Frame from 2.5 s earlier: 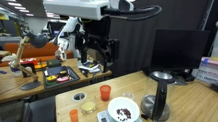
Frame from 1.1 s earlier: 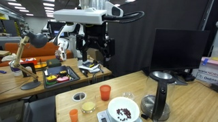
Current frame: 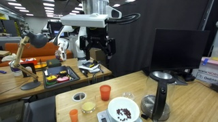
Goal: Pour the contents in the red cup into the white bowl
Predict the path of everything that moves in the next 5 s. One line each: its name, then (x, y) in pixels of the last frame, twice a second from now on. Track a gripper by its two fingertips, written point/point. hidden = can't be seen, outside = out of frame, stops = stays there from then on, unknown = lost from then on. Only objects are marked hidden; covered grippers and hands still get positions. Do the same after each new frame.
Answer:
gripper: (107, 63)/(89, 60) (115, 45)/(98, 46) (115, 32)/(96, 36) (115, 33)/(96, 36) (115, 48)/(99, 49) (116, 65)/(101, 65) (116, 64)/(102, 64) (116, 64)/(101, 64) (113, 69)/(99, 68) (117, 79)/(103, 76) (118, 80)/(105, 77)

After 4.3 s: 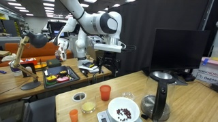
gripper: (114, 76)/(101, 73) (118, 81)/(105, 77) (118, 80)/(104, 77) (118, 80)/(104, 77) (116, 80)/(103, 77) (117, 80)/(104, 79) (115, 79)/(103, 79) (114, 82)/(102, 82) (114, 84)/(102, 84) (113, 86)/(102, 86) (113, 89)/(101, 89)

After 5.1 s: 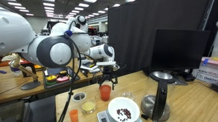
red cup: (105, 93) (105, 93) (106, 90) (107, 88) (111, 85) (116, 82) (118, 80) (119, 81) (120, 81) (124, 80) (127, 78)
dark red beans: hidden hidden hidden hidden hidden hidden (118, 83) (118, 83) (119, 83) (122, 83) (125, 81)
gripper: (113, 90)/(101, 90) (113, 91)/(101, 91) (111, 93)/(101, 92) (112, 88)/(102, 88) (118, 84)/(108, 82) (121, 85)/(111, 82) (124, 84)/(115, 81) (124, 84)/(115, 81) (125, 85)/(115, 82) (128, 83)/(118, 79) (133, 84)/(123, 79)

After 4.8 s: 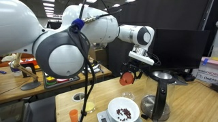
red cup: (126, 79) (127, 78) (127, 77) (127, 77) (125, 77) (122, 75) (122, 73) stops
gripper: (132, 83)/(122, 79) (134, 83)/(123, 78) (132, 82)/(122, 77) (132, 82)/(122, 78) (131, 82)/(121, 78) (127, 80)/(118, 76) (128, 77)/(119, 72) stops

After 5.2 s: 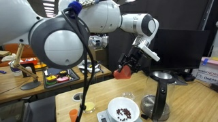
red cup: (123, 73) (128, 76) (122, 71) (117, 68) (118, 72) (121, 72) (123, 73) (126, 74) (130, 75) (129, 76) (128, 78)
gripper: (128, 77)/(120, 73) (134, 81)/(126, 77) (127, 74)/(121, 70) (120, 73)/(114, 67) (123, 77)/(117, 71) (126, 77)/(120, 72) (126, 78)/(120, 72) (130, 80)/(124, 74) (133, 80)/(127, 75) (133, 82)/(127, 77) (132, 84)/(127, 80)

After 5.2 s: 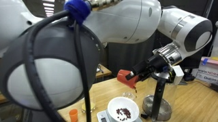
red cup: (127, 78) (127, 78) (127, 78) (130, 79) (133, 80) (132, 79) (126, 76) (124, 80) (124, 87) (125, 93) (124, 94)
dark red beans: (135, 89) (125, 106) (122, 112) (122, 114) stops
gripper: (131, 84)/(127, 80) (131, 84)/(126, 80) (131, 84)/(126, 80) (133, 84)/(128, 81) (139, 83)/(133, 81) (138, 83)/(132, 80) (132, 77)/(126, 74) (129, 83)/(122, 81) (132, 88)/(124, 88) (130, 95)/(122, 95) (130, 96)/(121, 95)

